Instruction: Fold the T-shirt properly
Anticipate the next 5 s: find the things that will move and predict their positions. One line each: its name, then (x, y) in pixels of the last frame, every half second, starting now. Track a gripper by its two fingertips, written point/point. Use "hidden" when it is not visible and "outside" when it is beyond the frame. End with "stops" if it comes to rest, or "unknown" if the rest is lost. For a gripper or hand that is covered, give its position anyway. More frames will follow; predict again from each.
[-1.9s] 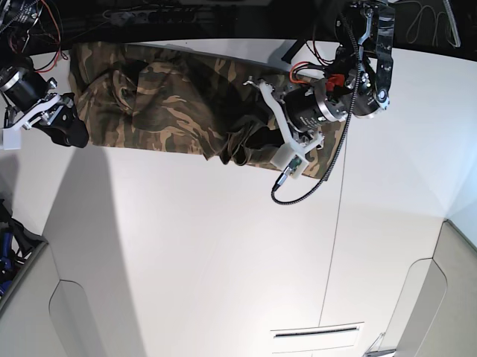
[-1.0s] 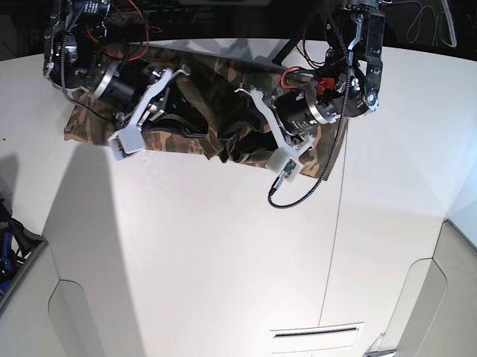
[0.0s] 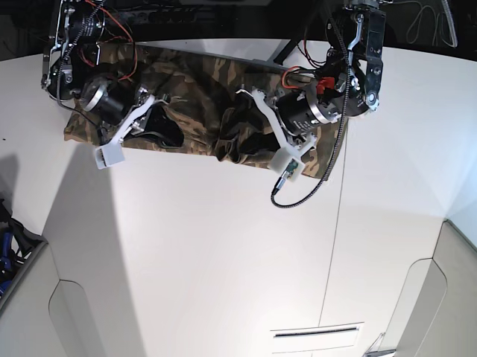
camouflage T-shirt: (205, 109) (205, 109) (205, 109) (205, 109) (205, 109) (205, 108) (200, 108) (174, 111) (160, 127) (154, 138) (178, 132)
robot's left gripper: (238, 150)/(218, 134) (223, 144)/(204, 134) (217, 145)/(197, 135) (211, 141)/(192, 130) (209, 155)/(189, 142) (209, 161)/(188, 147) (209, 166)/(188, 150) (265, 174)/(243, 161) (293, 132)/(272, 122) (264, 101)/(246, 91) (251, 98)/(233, 88)
robot's right gripper: (181, 144)/(181, 144) (166, 124)/(166, 124) (161, 129)/(161, 129) (70, 150)/(70, 150) (59, 120)/(43, 118) (104, 104)/(89, 103) (101, 101)/(99, 101) (62, 121)/(60, 121) (27, 174)/(25, 174) (72, 198)/(70, 198) (205, 153)/(202, 154)

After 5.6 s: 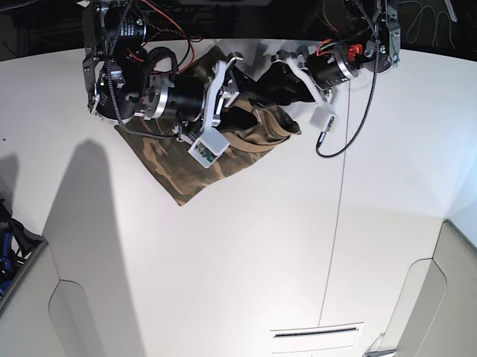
camouflage T-shirt: (206, 125) (207, 124) (208, 122) (207, 120) (201, 119) (198, 118) (198, 118) (196, 121) (189, 136) (206, 134) (231, 131)
robot's left gripper: (272, 102)/(254, 94) (311, 108)/(296, 103) (287, 126)/(271, 114) (224, 88)/(210, 77) (224, 92)/(210, 82) (223, 101)/(208, 86) (219, 84)/(213, 79) (222, 77)/(218, 73) (236, 125)/(231, 121) (251, 162)/(245, 159) (253, 194)/(247, 191)
robot's right gripper: (268, 105)/(251, 123) (253, 154)/(241, 166) (200, 191)/(200, 191) (192, 156)/(192, 156) (175, 176)/(174, 176) (157, 201)/(156, 202) (168, 207)/(168, 207) (185, 200)/(184, 200) (149, 177)/(149, 177) (158, 138)/(158, 138) (194, 129)/(193, 129)

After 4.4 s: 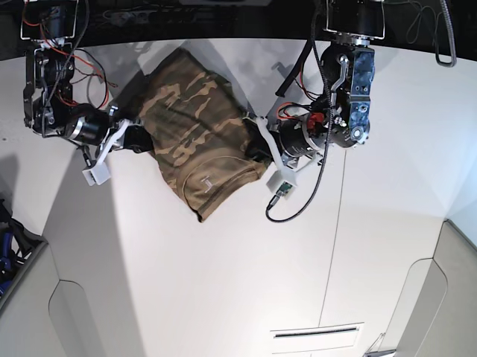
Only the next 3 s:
camouflage T-shirt: (201, 135) (226, 131) (239, 128) stops
robot's left gripper: (248, 156)/(242, 152) (252, 189)/(246, 185) (284, 189)/(278, 185) (354, 152)/(348, 149) (380, 38)/(373, 36) outside outside
robot's right gripper: (150, 148)/(150, 148) (194, 130)/(194, 130) (197, 113)/(197, 113) (166, 114)/(166, 114) (130, 69)/(129, 69) outside outside

